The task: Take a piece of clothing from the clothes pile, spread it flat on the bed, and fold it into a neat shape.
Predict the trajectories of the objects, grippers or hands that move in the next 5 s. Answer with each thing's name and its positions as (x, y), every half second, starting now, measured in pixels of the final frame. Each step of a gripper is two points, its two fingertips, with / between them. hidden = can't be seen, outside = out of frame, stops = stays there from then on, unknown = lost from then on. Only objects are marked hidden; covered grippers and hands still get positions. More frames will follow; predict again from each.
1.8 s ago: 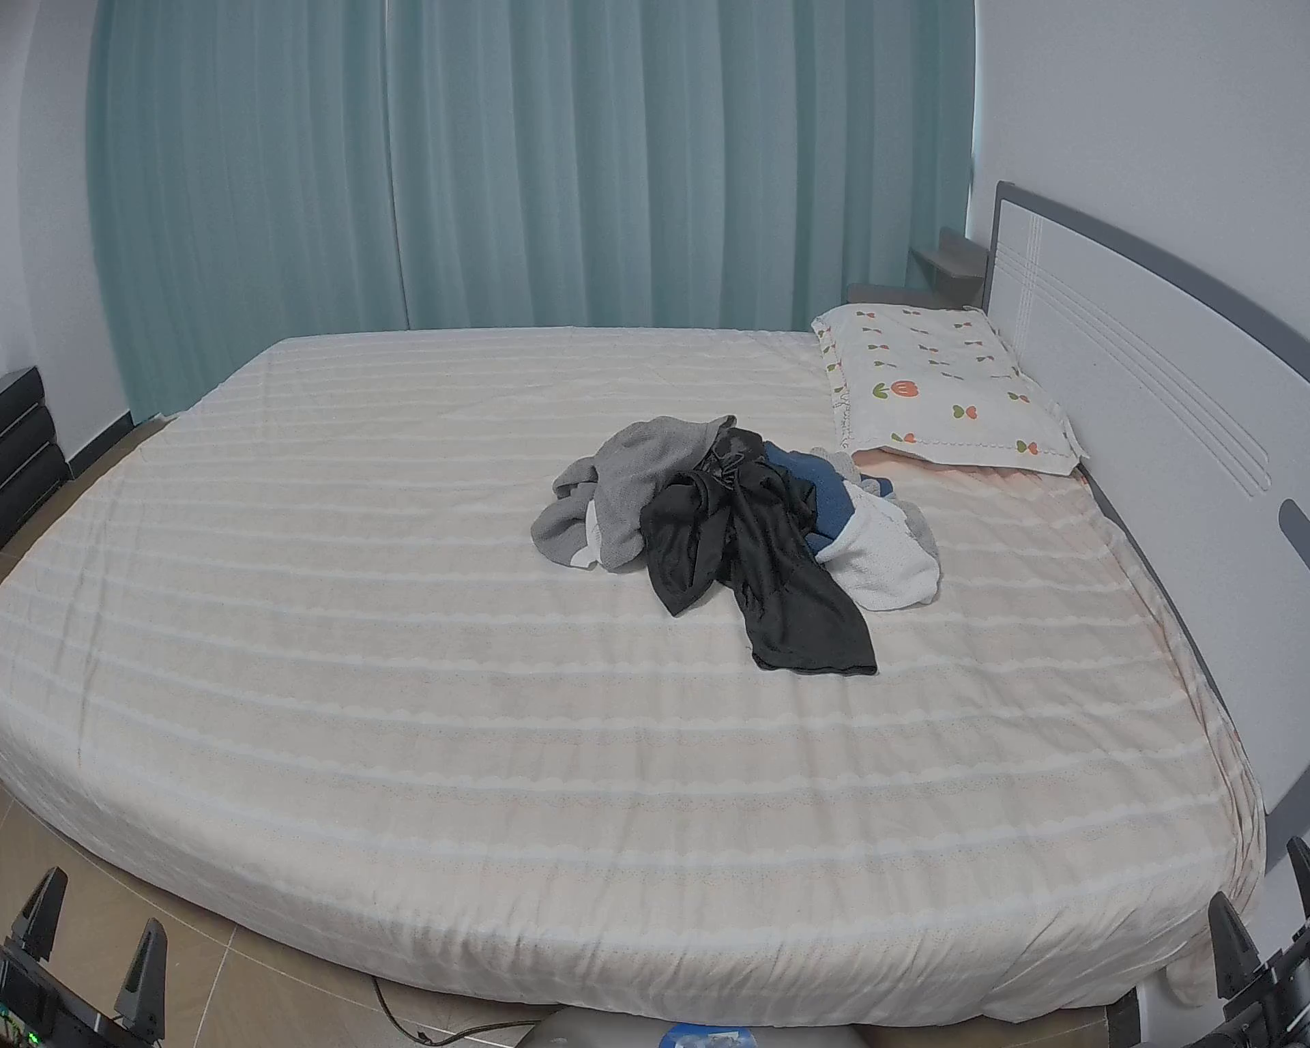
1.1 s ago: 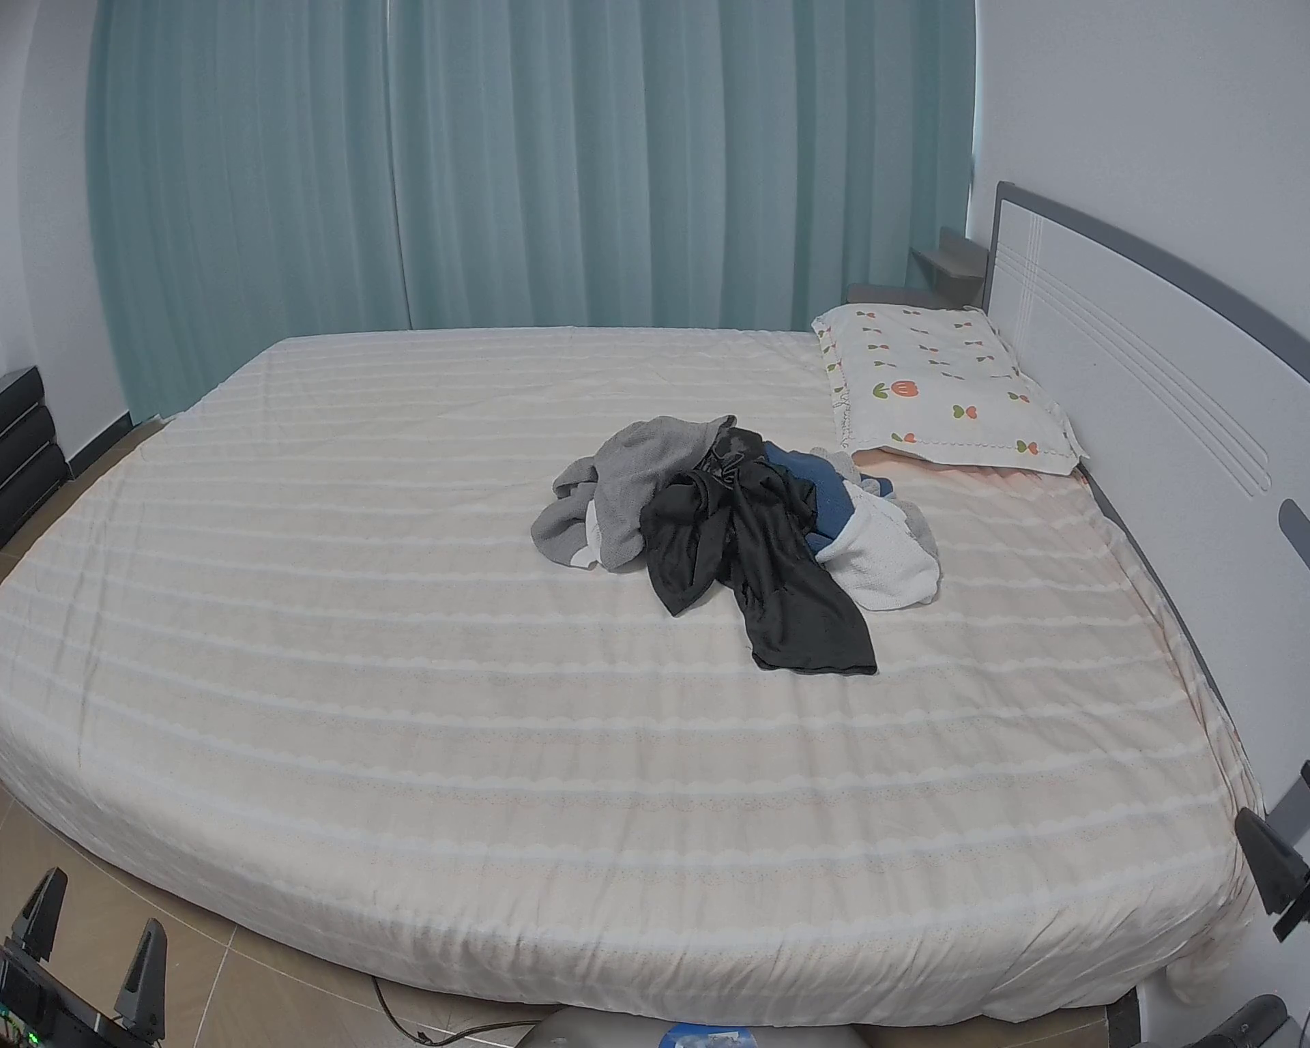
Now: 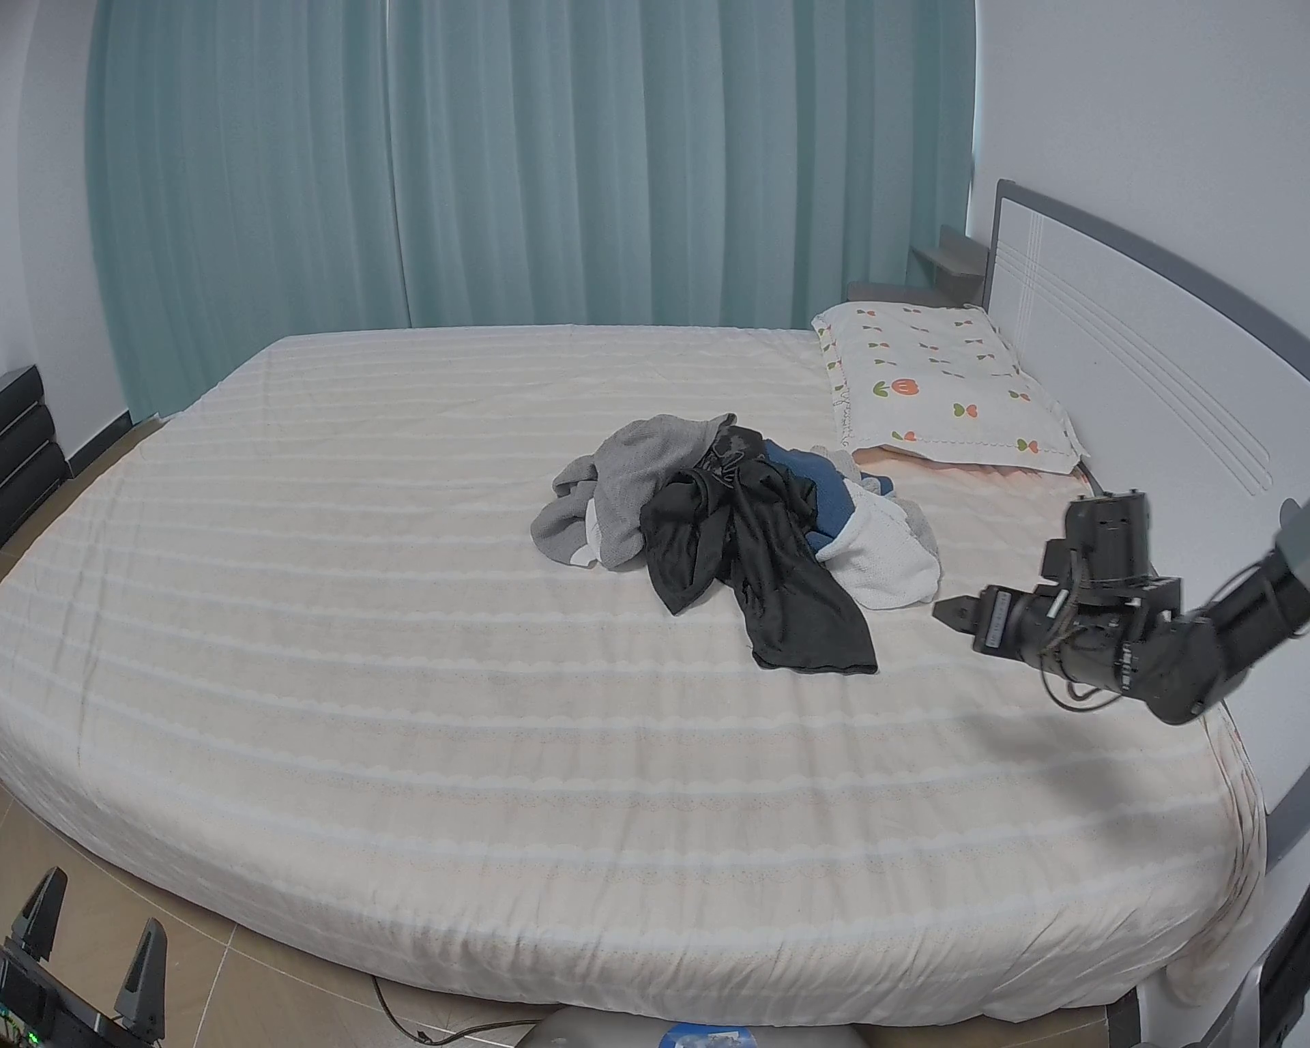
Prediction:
black T-shirt: (757, 561) (757, 561) (757, 561) (754, 560) (752, 563) (760, 583) (783, 606) (804, 598) (809, 575) (809, 559) (809, 544)
robot's left gripper: (65, 873)/(157, 924) (65, 873)/(157, 923) (65, 873)/(157, 924) (65, 873)/(157, 924) (65, 873)/(157, 924) (65, 873)/(157, 924) (66, 872)/(161, 927) (10, 762)/(89, 832) (181, 681)/(273, 725) (429, 689)/(535, 699) (616, 698)/(717, 695)
robot's right gripper: (929, 596)/(1010, 617) (835, 606)/(905, 644) (819, 613)/(883, 658) (838, 638)/(842, 641) (837, 647)/(841, 651) (853, 609)/(856, 614) (899, 479)/(901, 484) (908, 383)/(910, 389) (902, 211)/(905, 218) (882, 171)/(885, 179) (879, 160)/(882, 167)

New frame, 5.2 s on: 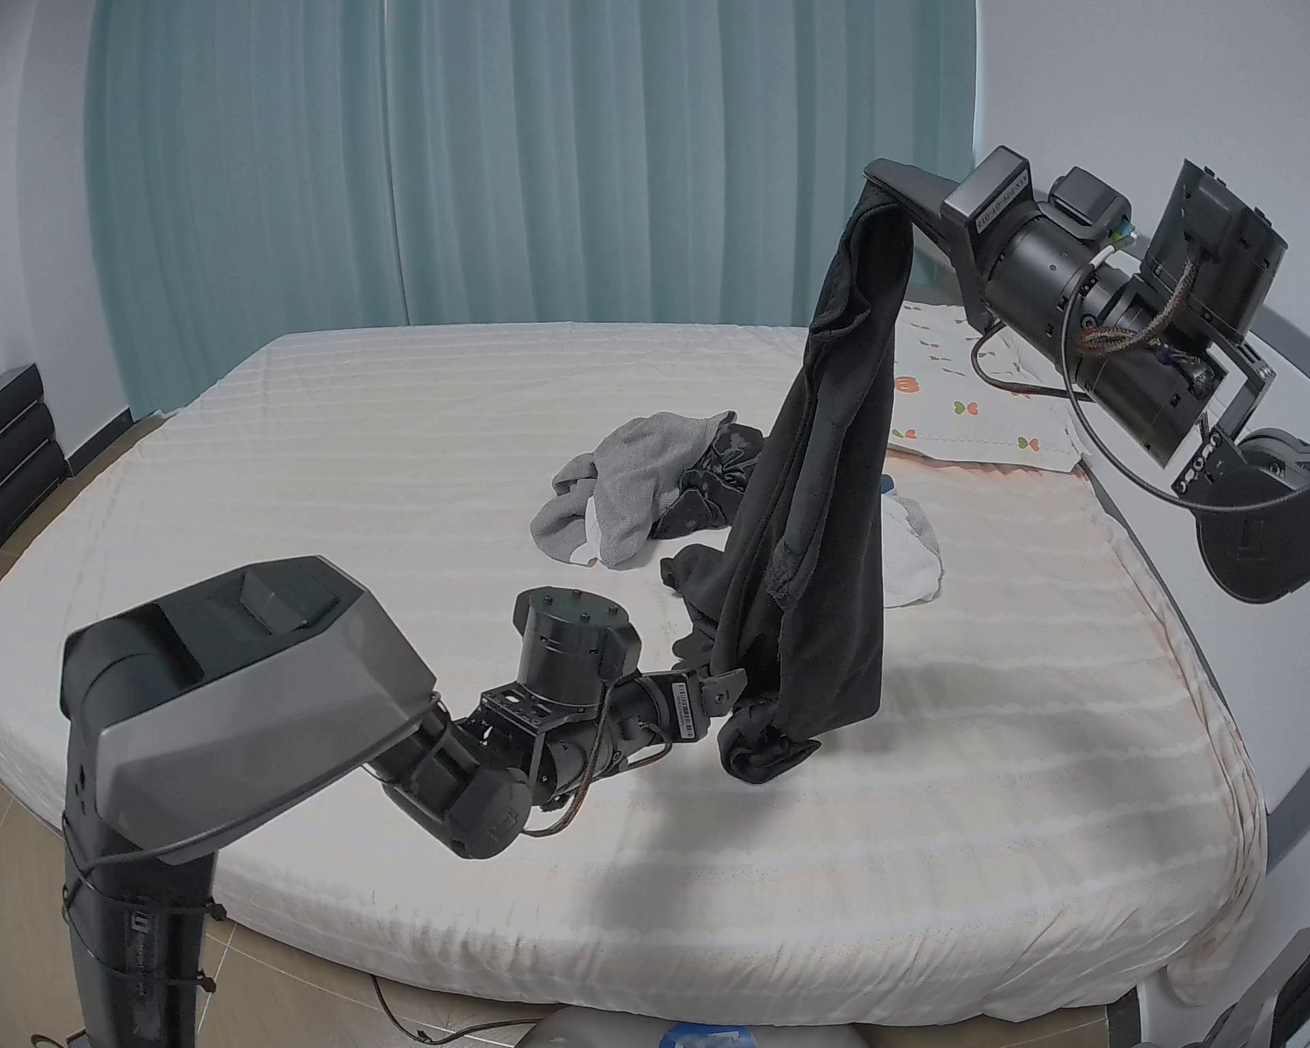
black T-shirt: (809, 536) (813, 529) (812, 557) (784, 622) (742, 653) (724, 680) (709, 687) (693, 681) (708, 681) (737, 684) (756, 693)
robot's left gripper: (642, 683)/(738, 675) (678, 668)/(743, 659) (661, 683)/(667, 681) (557, 587)/(563, 584) (459, 485)/(464, 480) (503, 597)/(507, 591) (496, 667)/(500, 662) (482, 659)/(487, 654) (471, 645)/(475, 640) (466, 639)/(469, 634) (461, 630)/(465, 625)
robot's right gripper: (885, 156)/(888, 163) (901, 139)/(903, 147) (919, 192)/(922, 199) (862, 357)/(865, 363) (896, 280)/(899, 286) (876, 482)/(879, 488) (857, 543)/(860, 548) (840, 553)/(843, 558) (847, 534)/(851, 539) (858, 520)/(862, 525) (878, 506)/(882, 511)

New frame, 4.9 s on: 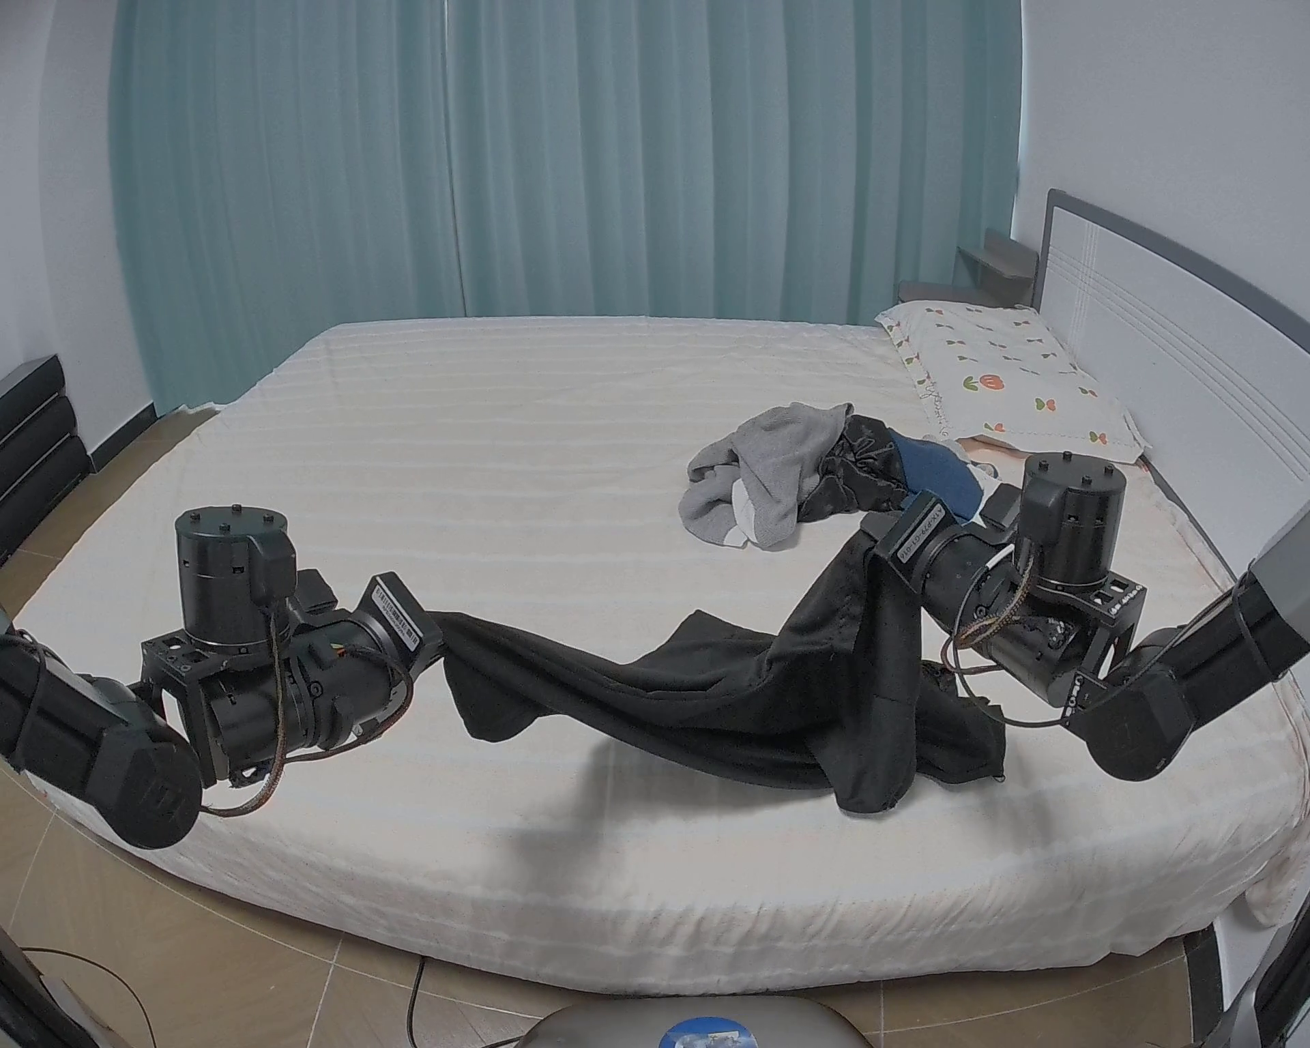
black T-shirt: (753, 694) (768, 690) (773, 688) (774, 688) (774, 686) (774, 686) (748, 611) (732, 504) (749, 569) (725, 649) (714, 714)
robot's left gripper: (462, 632)/(466, 627) (452, 617)/(456, 612) (434, 598)/(437, 592) (431, 594)/(435, 588) (422, 597)/(426, 591) (421, 610)/(425, 604) (369, 478)/(373, 470) (402, 341)/(407, 332) (468, 407)/(472, 400) (491, 474)/(495, 469) (508, 540)/(526, 519)
robot's right gripper: (876, 508)/(881, 513) (878, 484)/(882, 490) (880, 476)/(884, 481) (879, 473)/(883, 478) (893, 465)/(897, 470) (942, 463)/(945, 469) (1074, 264)/(1076, 272) (1071, 88)/(1074, 96) (973, 206)/(976, 212) (922, 313)/(926, 318) (887, 439)/(893, 444)

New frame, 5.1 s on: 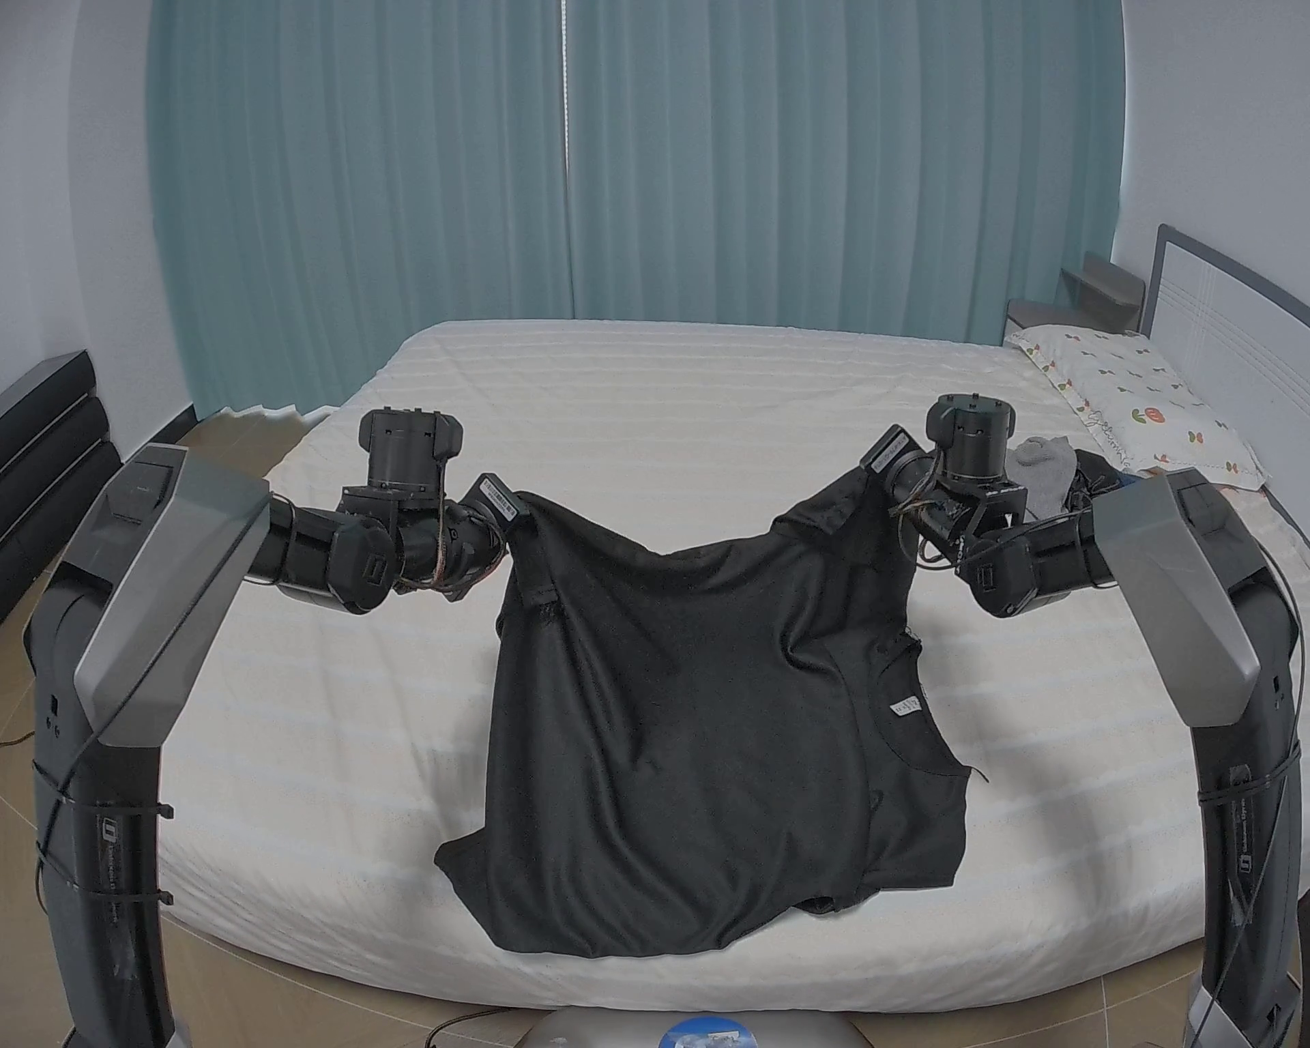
black T-shirt: (712, 727) (702, 751) (698, 748) (695, 745) (692, 743) stops
robot's left gripper: (500, 563)/(539, 515) (456, 606)/(517, 552) (443, 607)/(495, 546) (408, 552)/(462, 496) (429, 658)/(488, 604) (392, 690)/(451, 629) (391, 696)/(431, 616) (402, 719)/(439, 637) (403, 732)/(442, 650) (408, 740)/(449, 660) (410, 750)/(454, 672)
robot's right gripper: (877, 450)/(894, 468) (864, 529)/(923, 577) (902, 481)/(951, 536) (893, 541)/(939, 598) (883, 567)/(930, 622) (876, 569)/(927, 621) (860, 562)/(914, 609) (851, 570)/(907, 611) (880, 596)/(884, 599) (901, 536)/(904, 538) (891, 516)/(940, 555)

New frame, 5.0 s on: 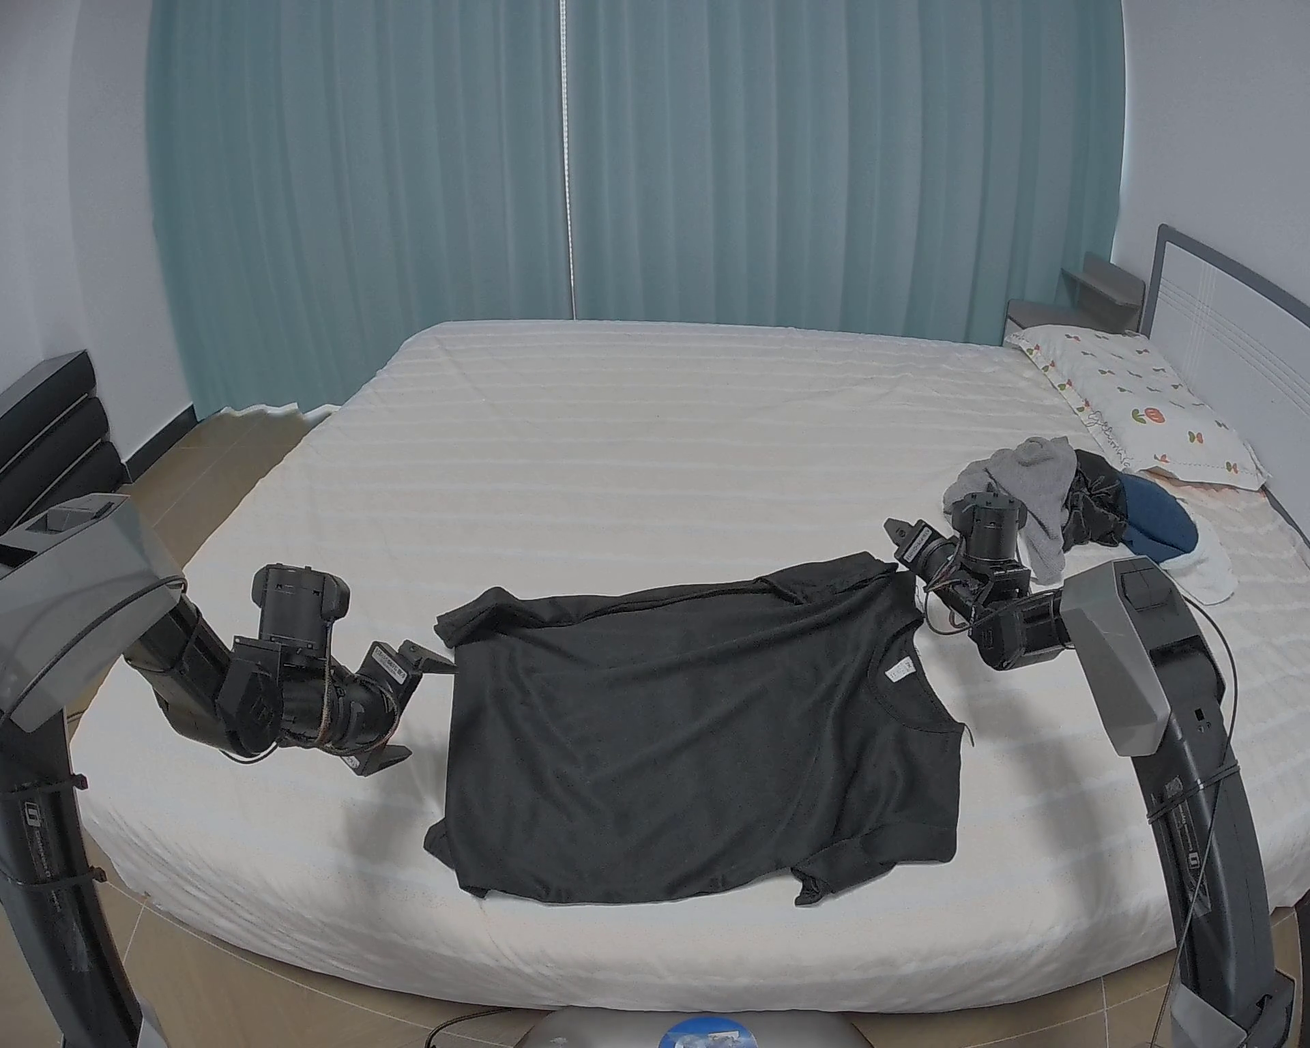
black T-shirt: (694, 735) (694, 735) (694, 714) (696, 697) (696, 694) (696, 694) (700, 684) (698, 680) (694, 657) (686, 649) (682, 651)
robot's left gripper: (410, 750)/(454, 672) (402, 765)/(451, 689) (404, 801)/(456, 727) (430, 811)/(492, 746) (452, 801)/(502, 755) (464, 767)/(468, 764) (431, 719)/(434, 715) (434, 689)/(437, 685) (434, 642)/(437, 638) (430, 663)/(433, 660) (430, 677)/(433, 673)
robot's right gripper: (891, 516)/(940, 555) (904, 571)/(957, 616) (918, 638)/(971, 692) (916, 667)/(969, 721) (914, 671)/(968, 724) (919, 687)/(975, 735) (908, 706)/(966, 751) (913, 683)/(916, 686) (903, 592)/(906, 594) (862, 574)/(907, 619) (846, 639)/(900, 686)

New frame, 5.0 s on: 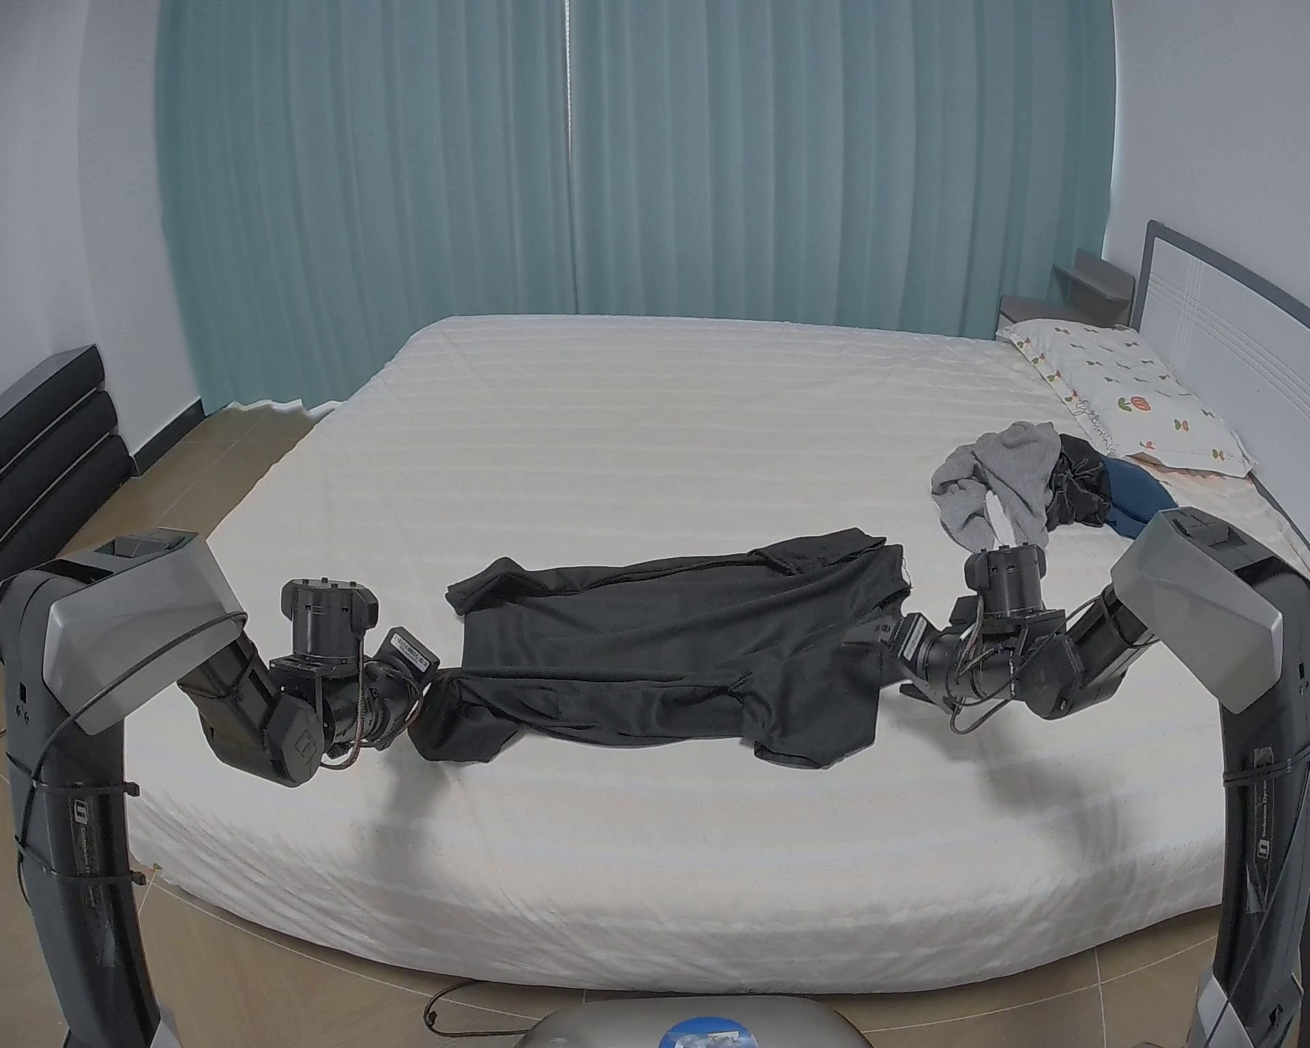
black T-shirt: (682, 651) (686, 654) (690, 657) (712, 680) (723, 704) (721, 723) (720, 727) (727, 727) (742, 732) stops
robot's left gripper: (430, 677)/(433, 673) (430, 677)/(432, 673) (432, 684)/(435, 680) (443, 737)/(447, 734) (429, 797)/(433, 795) (418, 828)/(452, 817) (396, 809)/(482, 772) (388, 801)/(467, 755) (398, 808)/(468, 755) (447, 815)/(453, 812) (406, 868)/(411, 867)
robot's right gripper: (846, 639)/(900, 686) (826, 697)/(853, 716) (884, 729)/(887, 732) (968, 779)/(971, 781) (1007, 831)/(1010, 832) (989, 866)/(1026, 871) (966, 821)/(1028, 841) (946, 809)/(1008, 834) stops

